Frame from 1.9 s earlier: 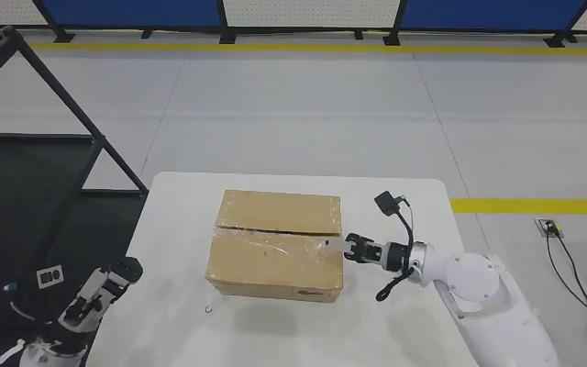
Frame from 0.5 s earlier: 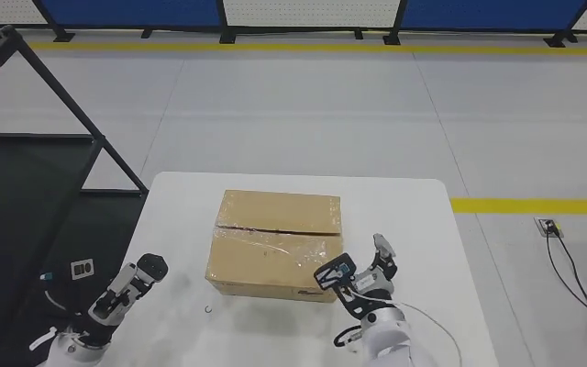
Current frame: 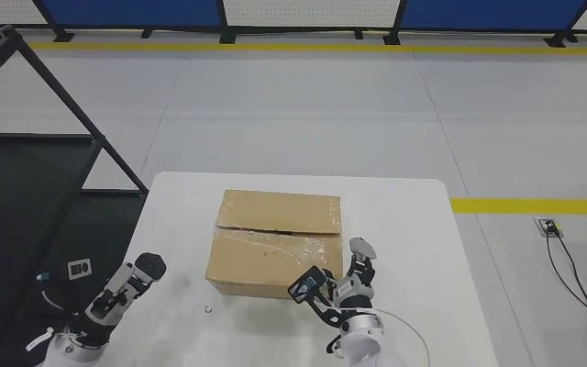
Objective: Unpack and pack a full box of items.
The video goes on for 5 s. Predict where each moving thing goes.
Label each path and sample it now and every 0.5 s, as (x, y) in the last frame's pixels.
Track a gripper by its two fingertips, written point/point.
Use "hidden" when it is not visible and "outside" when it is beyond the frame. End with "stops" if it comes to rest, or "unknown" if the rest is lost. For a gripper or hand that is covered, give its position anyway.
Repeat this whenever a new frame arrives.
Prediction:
clear packing tape strip: (276, 243) (276, 243) (276, 243) (276, 243) (276, 244) (276, 244) (276, 244) (275, 241) (273, 238) (267, 238) (254, 231)
robot's left gripper: (158, 257)/(125, 268) (154, 256)/(119, 267) (151, 256)/(116, 267) (151, 255)/(116, 266) (151, 253)/(117, 263) (150, 252)/(116, 262) (147, 252)/(111, 263) (145, 253)/(108, 264) (154, 260)/(125, 268) (153, 265)/(127, 267) (157, 267)/(135, 268)
robot's right gripper: (322, 272)/(364, 236) (316, 268)/(357, 233) (318, 262)/(364, 231) (319, 263)/(362, 233) (321, 262)/(367, 235) (317, 259)/(364, 232) (328, 247)/(345, 236) (333, 241)/(334, 241) (323, 233)/(324, 233) (314, 231)/(315, 231) (288, 219)/(289, 218)

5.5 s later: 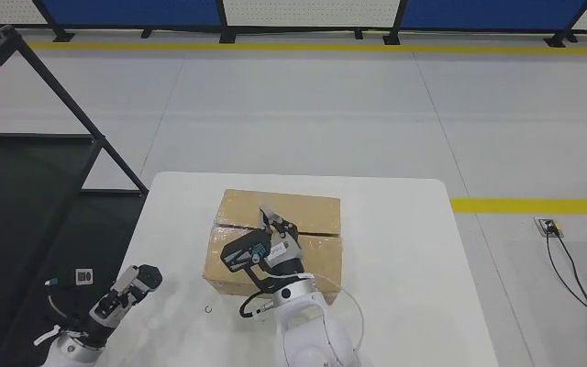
clear packing tape strip: (242, 225) (241, 224) (231, 221) (222, 217) (212, 215) (203, 214) (196, 214) (198, 212) (198, 212) (200, 212) (204, 212)
robot's left gripper: (155, 269)/(132, 269) (159, 274)/(138, 272) (160, 268)/(139, 264) (165, 269)/(143, 265) (165, 273)/(143, 269) (170, 259)/(147, 247) (175, 257)/(149, 240) (171, 253)/(138, 238) (163, 232)/(133, 217) (164, 226)/(164, 225) (194, 215)/(194, 215)
robot's right gripper: (262, 205)/(262, 205) (264, 205)/(264, 205) (235, 197)/(236, 197) (206, 188)/(207, 188) (192, 189)/(193, 188) (177, 186)/(177, 186) (158, 193)/(159, 193) (167, 188)/(167, 187) (167, 188)/(167, 187) (167, 188)/(167, 187) (173, 191)/(173, 191)

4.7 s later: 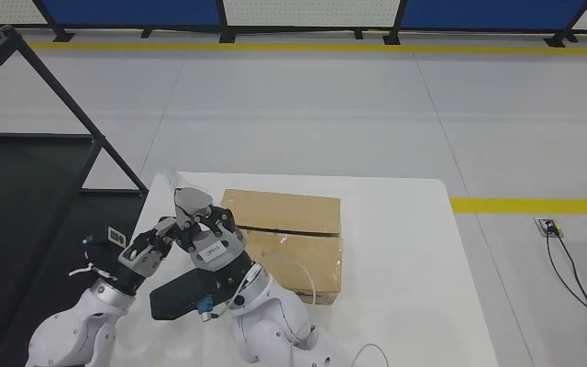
clear packing tape strip: (202, 212) (207, 212) (212, 213) (218, 213) (228, 215) (237, 214) (255, 218) (268, 223) (279, 227) (285, 228) (279, 223)
robot's left gripper: (176, 217)/(176, 216) (207, 217)/(207, 217) (214, 219)/(214, 218) (218, 218)/(218, 218) (221, 212)/(221, 212) (226, 212)/(226, 212) stops
robot's right gripper: (175, 189)/(176, 189) (170, 193)/(170, 192) (165, 193)/(166, 192) (214, 184)/(215, 184) (223, 189)/(224, 189) (241, 184)/(242, 184) (272, 184)/(273, 184) (299, 191)/(299, 191) (319, 196)/(319, 196) (332, 199)/(332, 199) (340, 206)/(340, 206)

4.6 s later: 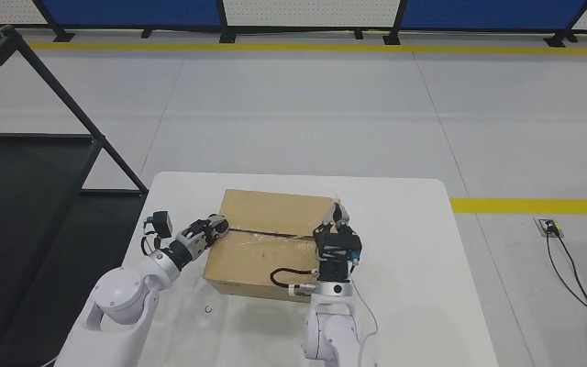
clear packing tape strip: (286, 228) (277, 221) (266, 214) (242, 205) (219, 197) (213, 197) (207, 195) (204, 188) (198, 177) (197, 171) (201, 169)
robot's left gripper: (224, 216)/(224, 215) (225, 216)/(225, 216) (213, 211)/(213, 211) (174, 218)/(174, 218) (191, 251)/(190, 251) (216, 248)/(216, 248) (216, 247)/(216, 246) (178, 237)/(178, 237) (179, 240)/(178, 239) (187, 250)/(156, 233) (178, 245)/(147, 239)
robot's right gripper: (333, 201)/(333, 201) (337, 204)/(338, 204) (294, 178)/(295, 178) (238, 157)/(239, 156) (205, 149)/(206, 149) (200, 155)/(201, 154) (182, 156)/(183, 155) (185, 144)/(186, 143) (179, 120)/(180, 120) (178, 113)/(179, 113) (191, 112)/(192, 112)

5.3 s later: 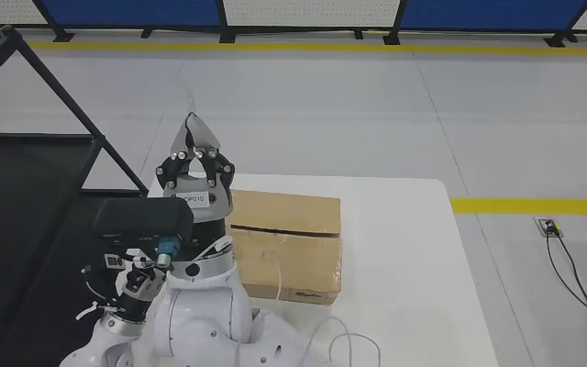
clear packing tape strip: (202, 170) (222, 161) (240, 161) (256, 162) (257, 150) (247, 147) (230, 147) (219, 135) (220, 131) (227, 132) (251, 145)
robot's left gripper: (181, 247)/(149, 239) (181, 247)/(149, 239) (181, 247)/(149, 239) (177, 242)/(133, 237) (215, 255)/(180, 248) (221, 258)/(187, 250) (220, 259)/(179, 255) (218, 247)/(188, 246) (234, 234)/(216, 233) (242, 232)/(237, 232) (224, 232)/(224, 232)
robot's right gripper: (191, 111)/(192, 111) (228, 95)/(229, 96) (261, 94)/(262, 94) (293, 97)/(294, 97) (291, 80)/(292, 81) (289, 74)/(290, 75) (239, 77)/(240, 78) (228, 60)/(229, 61) (227, 56)/(228, 56) (243, 54)/(244, 55) (278, 69)/(279, 70)

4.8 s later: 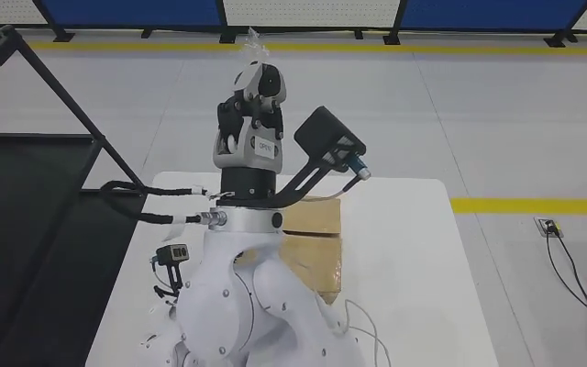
clear packing tape strip: (236, 136) (273, 160) (275, 173) (276, 187) (277, 197) (265, 207) (262, 219) (260, 223) (262, 225) stops
robot's left gripper: (235, 232)/(235, 232) (211, 234)/(210, 234) (205, 240)/(205, 240) (187, 228)/(187, 228) (173, 238)/(173, 237) (177, 237)/(177, 237) (174, 229)/(174, 229) (181, 232)/(181, 232) (185, 226)/(185, 226) (194, 221)/(194, 221) (199, 221)/(199, 221)
robot's right gripper: (258, 60)/(258, 61) (322, 97)/(322, 98) (338, 123)/(338, 124) (340, 142)/(341, 142) (351, 174)/(351, 174) (349, 175)/(350, 176) (340, 186)/(341, 186) (336, 185)/(337, 186) (336, 189)/(336, 189) (332, 194)/(332, 195) (331, 197)/(331, 197)

